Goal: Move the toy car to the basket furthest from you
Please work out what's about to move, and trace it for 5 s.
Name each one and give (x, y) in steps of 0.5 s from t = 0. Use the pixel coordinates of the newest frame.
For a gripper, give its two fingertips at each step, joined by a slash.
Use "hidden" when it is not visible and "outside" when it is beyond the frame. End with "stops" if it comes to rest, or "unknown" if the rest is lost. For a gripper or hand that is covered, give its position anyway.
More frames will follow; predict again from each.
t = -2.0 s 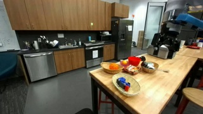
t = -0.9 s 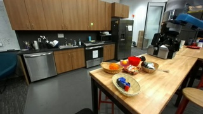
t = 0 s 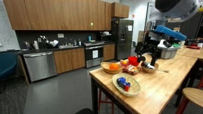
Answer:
blue and red toy car: (123, 84) (123, 84) (123, 84) (123, 84) (123, 84) (123, 84) (123, 84) (123, 84) (125, 84) (125, 83) (126, 80)
gripper: (151, 66)/(139, 63) (145, 75)/(133, 74) (137, 78)/(126, 77) (131, 75)/(121, 75) (132, 76)/(122, 76) (131, 79)/(121, 79) (129, 80)/(119, 81) (128, 82)/(118, 83) (128, 83)/(120, 84) (128, 83)/(120, 83) (129, 80)/(121, 81)

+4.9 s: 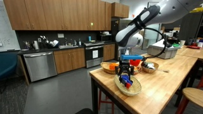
blue and red toy car: (126, 81) (127, 74) (132, 61) (135, 55) (137, 50) (142, 45) (147, 54) (139, 62) (130, 53) (130, 43) (128, 46)
gripper: (129, 81)/(121, 82) (129, 74)/(121, 74) (133, 62)/(125, 61) (139, 54)/(130, 52) (139, 52)/(130, 50) (145, 47)/(137, 44) (154, 55)/(145, 52) (143, 66)/(134, 63) (131, 55)/(123, 54) (134, 43)/(125, 42) (133, 46)/(126, 45)

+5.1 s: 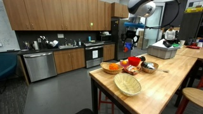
blue and red toy car: (128, 47) (113, 52) (110, 50) (108, 48) (106, 47) (106, 48) (106, 54) (117, 61) (123, 62) (121, 62) (115, 60)
gripper: (132, 48)/(124, 46) (117, 53)/(109, 52) (116, 47)/(109, 45) (114, 45)/(107, 43) (110, 48)/(102, 47) (109, 47)/(102, 47) (109, 54)/(102, 53) (120, 61)/(114, 61) (127, 62)/(121, 62) (123, 62)/(116, 62) (115, 60)/(107, 60)

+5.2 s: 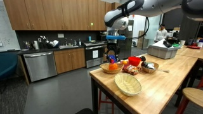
blue and red toy car: (112, 59) (115, 64) (114, 67) (110, 64) (106, 61) (107, 60) (108, 60) (108, 59) (106, 56) (105, 52) (108, 53)
gripper: (115, 60)/(107, 59) (118, 64)/(111, 64) (118, 68)/(111, 68) (111, 65)/(103, 65) (109, 61)/(101, 61) (110, 60)/(103, 61) (111, 60)/(104, 61) (112, 59)/(105, 60) (109, 55)/(102, 55) (107, 52)/(100, 53) (112, 53)/(104, 54)

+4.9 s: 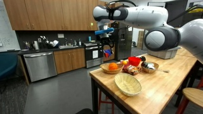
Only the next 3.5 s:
blue and red toy car: (108, 53) (110, 52) (115, 58) (117, 63) (116, 62) (115, 62) (114, 63) (117, 63)
large orange fruit: (113, 66) (113, 66) (113, 66) (113, 66) (111, 65) (109, 65) (108, 65) (110, 65)
gripper: (111, 53)/(104, 54) (115, 52)/(107, 55) (119, 58)/(112, 60) (121, 63)/(115, 64) (120, 62)/(113, 63) (118, 61)/(110, 62) (107, 49)/(98, 49) (107, 48)/(97, 48)

